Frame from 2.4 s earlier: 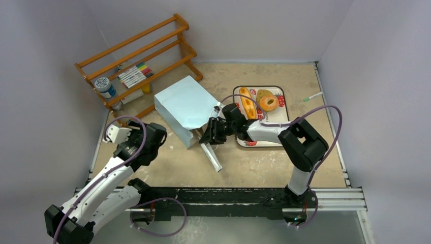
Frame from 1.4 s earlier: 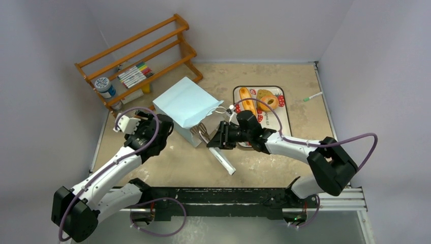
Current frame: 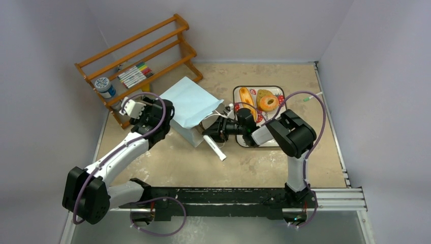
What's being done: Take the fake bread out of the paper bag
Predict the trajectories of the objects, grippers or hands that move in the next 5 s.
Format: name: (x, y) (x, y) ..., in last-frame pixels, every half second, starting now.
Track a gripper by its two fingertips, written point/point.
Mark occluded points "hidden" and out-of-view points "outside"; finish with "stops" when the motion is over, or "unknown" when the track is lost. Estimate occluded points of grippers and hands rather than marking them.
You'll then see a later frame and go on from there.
metal tongs: (211, 140) (209, 136) (208, 137) (205, 136) (207, 136) (213, 139) (221, 145) (232, 149) (247, 154) (252, 152) (257, 142)
orange bread roll: hidden hidden hidden hidden hidden hidden (202, 121) (216, 120) (245, 125) (257, 126) (265, 124)
robot's right gripper: (203, 133)/(205, 138) (201, 129)/(203, 134) (200, 130)/(203, 134) (197, 127)/(200, 131) (199, 128)/(201, 132) (205, 128)/(208, 131) (213, 138)/(216, 140) (225, 144)/(228, 147) (243, 148)/(246, 151) (254, 148)/(256, 151) (255, 136)/(257, 140)

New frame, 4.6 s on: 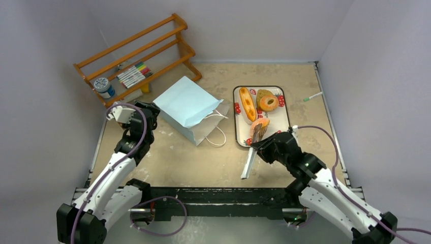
metal tongs: (253, 151) (258, 140) (256, 139) (255, 138) (238, 146) (231, 152) (217, 147) (208, 141) (205, 139) (203, 138) (202, 140)
robot's left gripper: (145, 116)/(153, 103) (147, 113)/(156, 101) (148, 113)/(157, 102) (150, 114)/(160, 103) (154, 116)/(166, 105) (155, 116)/(168, 106) (158, 117)/(172, 107) (153, 119)/(166, 108) stops
robot's right gripper: (252, 145)/(254, 149) (258, 133)/(260, 137) (258, 135)/(260, 138) (255, 134)/(257, 136) (236, 141)/(239, 142) (227, 150)/(229, 150) (211, 141)/(213, 141) (199, 133)/(202, 134) (198, 127)/(204, 126) (188, 131)/(205, 127) (196, 143)/(214, 138)

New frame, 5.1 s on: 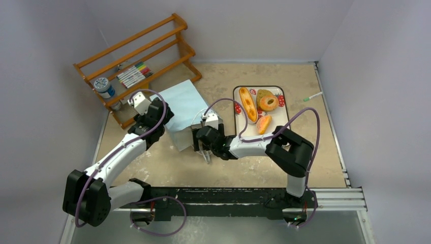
robot's left gripper: (154, 121)/(166, 110) (155, 121)/(167, 111) (155, 121)/(167, 111) (154, 121)/(166, 110) (154, 121)/(166, 111) (154, 121)/(166, 111) (153, 122)/(166, 111) (152, 122)/(164, 111) (147, 111)/(159, 98) (148, 107)/(159, 95) (150, 106)/(161, 94)
robot's right gripper: (196, 143)/(213, 139) (195, 147)/(212, 143) (201, 144)/(217, 142) (197, 143)/(210, 141) (196, 144)/(210, 141) (201, 145)/(213, 143) (202, 144)/(206, 143) (200, 142)/(204, 141) (195, 151)/(199, 150) (195, 145)/(198, 144) (194, 143)/(198, 143)

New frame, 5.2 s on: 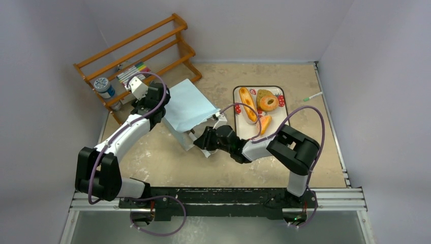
metal tongs: (197, 140) (194, 137) (192, 132) (190, 134) (189, 135) (187, 136) (191, 142) (200, 145) (210, 150) (222, 159) (238, 161)
yellow bread slice: hidden hidden hidden hidden hidden hidden hidden hidden (191, 127) (197, 133) (216, 130)
robot's right gripper: (194, 142)/(198, 142) (192, 140)/(197, 140) (189, 134)/(195, 134) (185, 130)/(192, 130) (180, 127)/(188, 127) (181, 129)/(183, 128) (186, 134)/(189, 134) (195, 139)/(198, 138) (207, 147)/(209, 147) (218, 156)/(221, 156) (234, 156)/(237, 156)

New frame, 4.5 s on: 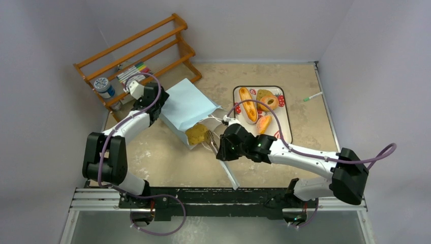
metal tongs: (222, 159) (238, 161) (254, 162) (256, 148) (258, 127) (258, 127) (259, 128) (245, 128) (235, 143) (223, 157) (206, 154)
yellow bread slice: (197, 133) (215, 130) (242, 128) (255, 114) (256, 96) (253, 96) stops
robot's right gripper: (218, 156)/(221, 156) (233, 156)/(236, 156) (252, 158)/(255, 159) (259, 147)/(262, 149) (261, 116)/(264, 118) (255, 120)/(261, 123) (257, 122)/(263, 126) (244, 122)/(250, 124) (231, 137)/(238, 138) (219, 157)/(225, 157) (201, 147)/(207, 147)

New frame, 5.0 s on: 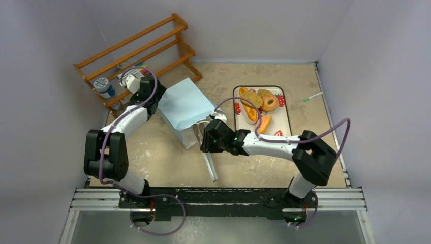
light blue paper bag: (190, 111) (190, 110) (188, 108) (187, 107) (186, 105) (186, 105) (188, 105) (192, 103) (195, 103) stops
metal tongs: (207, 154) (200, 144) (195, 129) (193, 127) (191, 124) (191, 124) (196, 128) (200, 137) (211, 152) (220, 165) (220, 155)
orange ring-shaped bread: hidden hidden hidden hidden hidden hidden hidden hidden hidden (215, 128) (227, 118)
robot's left gripper: (151, 100)/(160, 88) (152, 103)/(162, 91) (154, 103)/(163, 91) (155, 103)/(164, 92) (155, 104)/(164, 93) (155, 104)/(164, 93) (157, 102)/(166, 91) (161, 99)/(170, 88) stops
robot's right gripper: (202, 148)/(208, 148) (193, 137)/(200, 137) (192, 121)/(199, 122) (190, 119)/(197, 121) (187, 116)/(194, 118) (190, 116)/(190, 116) (197, 120)/(197, 120) (200, 132)/(200, 132) (208, 150)/(208, 150) (220, 160)/(220, 161) (221, 148)/(221, 148)

